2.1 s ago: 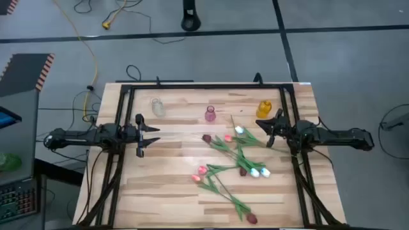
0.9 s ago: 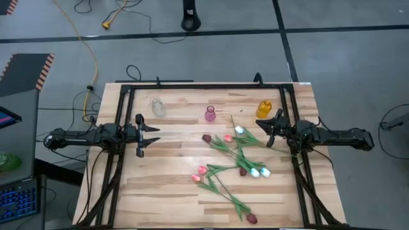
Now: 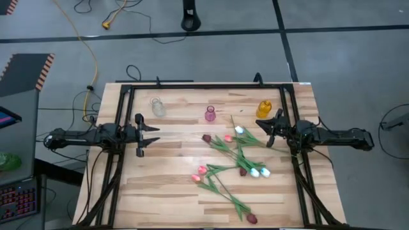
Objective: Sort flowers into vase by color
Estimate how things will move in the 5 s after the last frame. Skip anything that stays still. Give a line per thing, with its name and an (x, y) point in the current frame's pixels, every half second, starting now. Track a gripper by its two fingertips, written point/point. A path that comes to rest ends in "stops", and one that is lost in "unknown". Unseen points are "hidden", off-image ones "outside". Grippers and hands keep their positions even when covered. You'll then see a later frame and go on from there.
dark red tulip: (235, 200) (235, 200) (235, 200) (235, 200) (235, 200) (235, 200) (235, 200) (236, 198) (237, 195) (239, 192) (237, 176)
pink tulip: (214, 189) (214, 189) (214, 189) (214, 189) (214, 189) (214, 189) (214, 189) (215, 188) (217, 187) (218, 185) (219, 181)
robot's left gripper: (160, 130)/(160, 138) (165, 132)/(165, 139) (180, 131)/(180, 139) (202, 142)/(201, 150) (223, 169)/(219, 176) (229, 183)/(225, 188) (226, 184)/(223, 188) (226, 183)/(223, 187) (224, 184)/(223, 186) (228, 184)/(228, 184) (228, 167)/(228, 167)

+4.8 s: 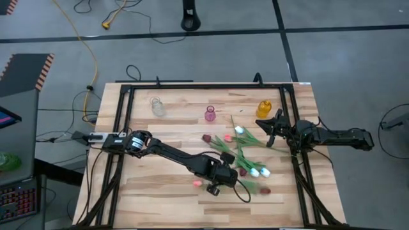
dark red tulip: (236, 181) (237, 167) (234, 146) (221, 122) (212, 96) (228, 89) (224, 82) (185, 75) (160, 71) (153, 70) (153, 75)
robot's left gripper: (228, 174)/(227, 174) (229, 163)/(229, 163) (222, 143)/(222, 143) (206, 124)/(206, 124) (195, 100)/(195, 100) (217, 92)/(217, 92) (212, 87)/(212, 87) (175, 87)/(175, 87) (159, 83)/(159, 83) (154, 84)/(154, 84) (155, 87)/(155, 87)

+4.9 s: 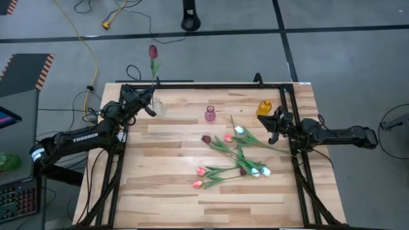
dark red tulip: (153, 75) (153, 75) (153, 75) (154, 74) (156, 73) (158, 73) (158, 75) (158, 80) (158, 85) stops
robot's left gripper: (155, 87)/(155, 87) (156, 87)/(156, 87) (155, 86)/(155, 86) (158, 85)/(158, 85) (160, 85)/(160, 85) (160, 85)/(160, 85) (160, 86)/(160, 86) (158, 86)/(162, 89) (152, 86)/(159, 90) (152, 94)/(158, 100) (163, 112)/(166, 120)
robot's right gripper: (257, 117)/(257, 116) (247, 115)/(249, 110) (236, 111)/(240, 104) (232, 113)/(235, 106) (232, 113)/(235, 106) (232, 113)/(235, 106) (232, 113)/(235, 106) (232, 113)/(235, 106) (232, 113)/(235, 106) (229, 122)/(232, 115) (231, 138)/(233, 130)

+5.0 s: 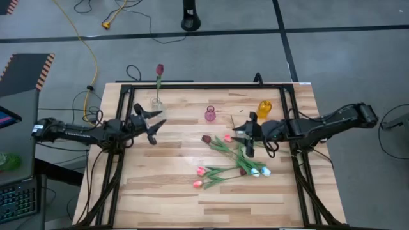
dark red tulip: (225, 149) (225, 149) (225, 149) (225, 149) (225, 149) (225, 149) (225, 152) (221, 151) (213, 148) (206, 144) (204, 142)
white and blue tulip: (246, 163) (246, 163) (246, 163) (246, 163) (246, 163) (246, 163) (246, 161) (241, 159) (233, 156) (226, 155) (223, 155)
robot's left gripper: (163, 112)/(166, 120) (167, 128)/(168, 136) (167, 130)/(168, 138) (168, 131)/(168, 138) (168, 131)/(168, 139) (168, 131)/(169, 139) (168, 131)/(169, 139) (168, 131)/(169, 139) (168, 132)/(169, 139) (174, 137)/(175, 144) (188, 137)/(188, 144)
robot's right gripper: (231, 138)/(233, 130) (229, 150)/(230, 143) (229, 151)/(231, 144) (228, 154)/(230, 147) (229, 154)/(230, 149) (229, 153)/(230, 149) (229, 153)/(230, 150) (227, 152)/(227, 152) (217, 150)/(217, 149) (208, 145)/(208, 144) (205, 143)/(205, 143)

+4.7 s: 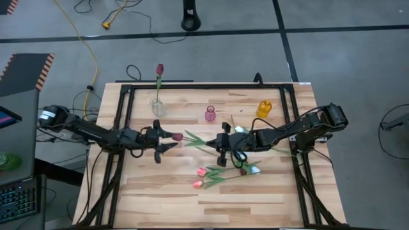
dark red tulip: (204, 142) (204, 142) (204, 142) (204, 142) (203, 138) (202, 135) stops
white and blue tulip: (223, 155) (223, 155) (223, 155) (222, 154) (217, 153) (212, 152) (208, 151) stops
robot's left gripper: (178, 136)/(179, 144) (192, 138)/(193, 146) (193, 140)/(193, 143) (193, 142)/(193, 142) (192, 138)/(193, 143) (192, 135)/(193, 142) (193, 131)/(194, 139) (198, 128)/(199, 137) (198, 128)/(199, 136) (198, 129)/(199, 134) (198, 131)/(198, 132)
robot's right gripper: (206, 144)/(206, 143) (205, 143)/(205, 143) (205, 143)/(205, 142) (204, 142)/(204, 141) (204, 138)/(204, 138) (202, 131)/(203, 130) (200, 131)/(200, 130) stops

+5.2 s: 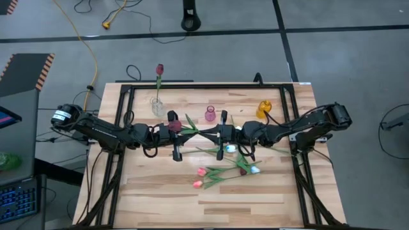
dark red tulip: (202, 132) (178, 118) (153, 104) (129, 90) (131, 92) (133, 93) (137, 93) (142, 96) (146, 102) stops
robot's left gripper: (198, 131)/(198, 132) (194, 125)/(194, 125) (161, 102)/(161, 102) (134, 89)/(134, 89) (136, 93)/(136, 93) (134, 90)/(134, 90) (140, 92)/(140, 92) (142, 91)/(146, 93) (141, 90)/(146, 93) (138, 84)/(145, 88) (151, 93)/(155, 100)
robot's right gripper: (199, 133)/(199, 131) (200, 138)/(201, 127) (206, 140)/(207, 130) (206, 141)/(208, 132) (206, 142)/(208, 132) (207, 142)/(208, 132) (207, 142)/(208, 132) (207, 142)/(208, 132) (207, 142)/(208, 132) (207, 142)/(208, 132) (209, 148)/(210, 139)

